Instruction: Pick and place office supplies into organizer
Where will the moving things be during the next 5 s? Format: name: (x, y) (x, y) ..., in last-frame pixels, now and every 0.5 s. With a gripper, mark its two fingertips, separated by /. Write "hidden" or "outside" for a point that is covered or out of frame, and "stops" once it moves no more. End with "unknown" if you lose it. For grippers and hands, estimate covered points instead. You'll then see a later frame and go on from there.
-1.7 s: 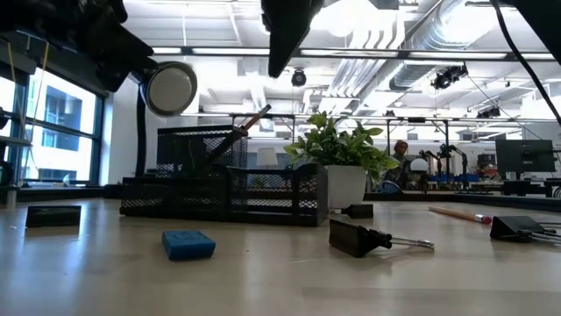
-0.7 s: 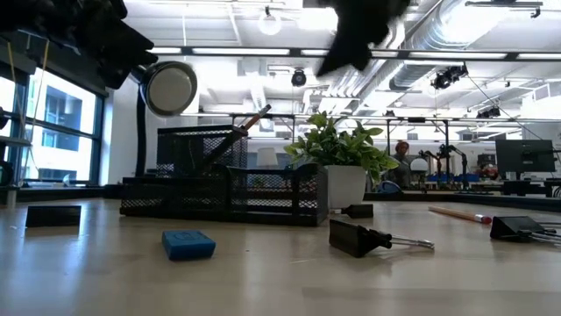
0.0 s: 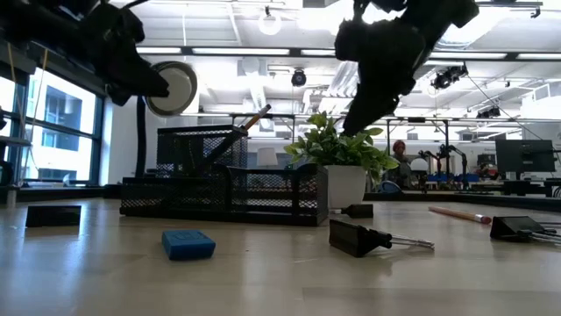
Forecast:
black mesh desk organizer: (221, 179) (221, 179) (221, 179) (219, 179) (215, 175) (212, 170) (212, 169) (210, 171) (210, 177) stops
robot's left gripper: (167, 83)/(166, 76) (178, 93)/(178, 86) (180, 87)/(180, 80) stops
robot's right gripper: (345, 130)/(345, 136) (300, 169)/(302, 169) (292, 189)/(294, 188) (292, 189)/(292, 189) (291, 188)/(291, 188) (273, 174)/(273, 174) (275, 175)/(275, 175) (276, 176)/(277, 176) (274, 174)/(275, 174) (305, 97)/(306, 104) (359, 120)/(363, 124)

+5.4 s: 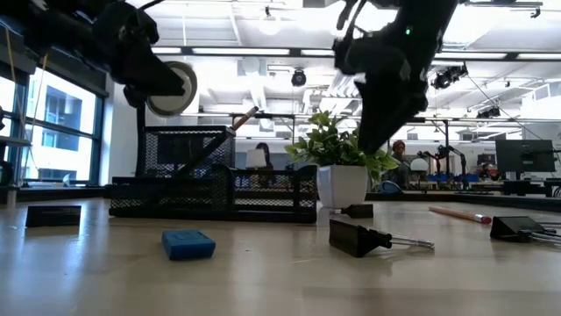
black binder clip: (354, 211) (354, 211) (354, 211) (354, 211) (354, 211) (354, 211) (358, 211) (361, 181) (305, 100) (217, 62) (203, 106)
robot's left gripper: (183, 80)/(182, 72) (187, 64)/(186, 56) (189, 60)/(187, 53) (189, 60)/(188, 52) (189, 60)/(188, 53) (189, 60)/(188, 53) (189, 60)/(188, 52) (190, 59)/(188, 51) (190, 58)/(189, 50) (189, 50)/(188, 41) (187, 53)/(185, 45)
robot's right gripper: (362, 154)/(369, 156) (364, 164)/(374, 166) (360, 193)/(380, 194) (352, 203)/(375, 202) (348, 218)/(372, 215) (346, 216)/(369, 213) (354, 217)/(367, 216) (376, 189)/(387, 189) (293, 88)/(303, 100) (197, 89)/(207, 99) (186, 127)/(198, 129)

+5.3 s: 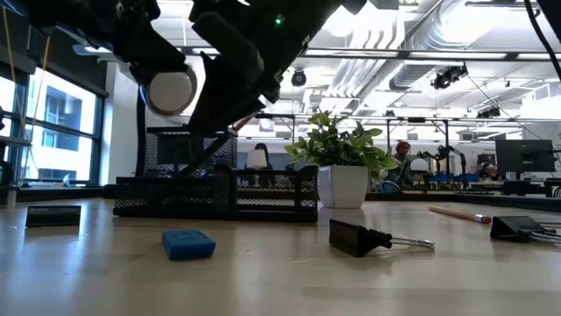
robot's left gripper: (186, 56)/(183, 48) (183, 60)/(181, 52) (181, 62)/(178, 54) (180, 61)/(178, 52) stops
robot's right gripper: (192, 133)/(204, 134) (189, 130)/(203, 133) (265, 76)/(269, 91) (299, 150)/(303, 149) (280, 153)/(284, 150) (295, 182)/(299, 176) (288, 157)/(291, 155) (349, 107)/(347, 115) (348, 111)/(331, 132) (362, 181)/(336, 189) (367, 218)/(332, 211)

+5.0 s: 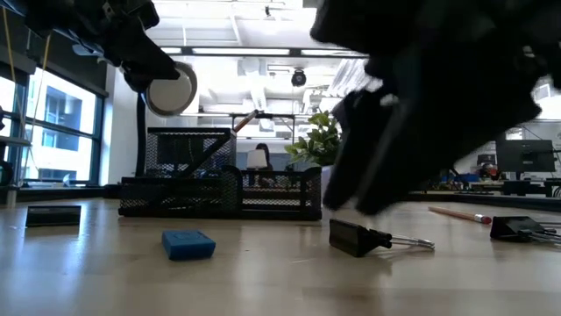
black binder clip: (373, 239) (373, 239) (340, 212) (249, 143) (186, 104) (188, 111) hidden hidden hidden hidden hidden
robot's left gripper: (177, 63)/(173, 54) (177, 63)/(173, 54) (175, 65)/(172, 56) (174, 66)/(171, 57) (174, 66)/(171, 57) (174, 66)/(171, 57) (174, 66)/(171, 58) (172, 69)/(169, 60) (168, 81)/(165, 75) (159, 109)/(160, 108) (181, 97)/(179, 94)
robot's right gripper: (367, 218)/(332, 211) (372, 249)/(335, 234) (356, 241)/(338, 234) (201, 108)/(205, 111) (165, 99)/(173, 102) (170, 104)/(180, 105) (167, 100)/(180, 102) (159, 93)/(170, 98) (156, 84)/(165, 89) (170, 17)/(178, 28) outside/(194, 10)

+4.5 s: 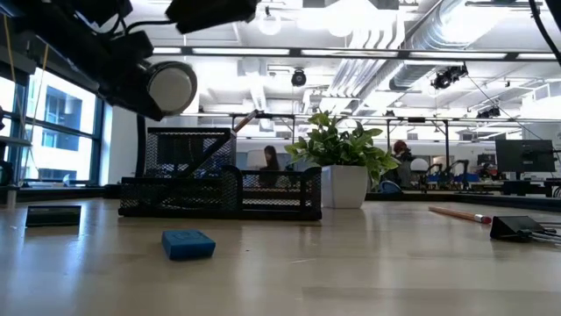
robot's left gripper: (159, 109)/(160, 108) (181, 97)/(179, 94) (201, 98)/(199, 96) (196, 122)/(192, 119) (190, 166)/(188, 165) (186, 173)/(182, 174) (187, 177)/(180, 180) (192, 198)/(186, 201) (187, 201)/(183, 203) (181, 203)/(181, 203) (180, 203)/(177, 204)
robot's right gripper: (170, 17)/(178, 28) outside/(194, 10) outside outside outside outside stops

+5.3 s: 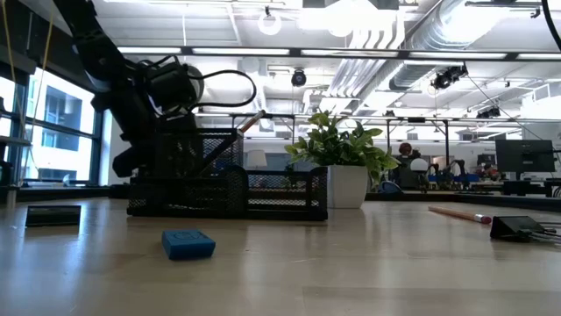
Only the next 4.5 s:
black pen: hidden (170, 140) (180, 105) (197, 45) (194, 43) (194, 41) (194, 42) (192, 44) (191, 47) (194, 62)
robot's left gripper: (179, 203)/(178, 203) (168, 171)/(168, 171) (184, 78)/(183, 78) (181, 42)/(181, 42) (176, 37)/(175, 36) stops
robot's right gripper: outside outside (225, 1)/(230, 3) (192, 19)/(189, 6) (191, 35)/(187, 15) (186, 43)/(184, 33) (197, 50)/(196, 48) (192, 45)/(188, 30) (194, 50)/(193, 43) (203, 58)/(203, 56)

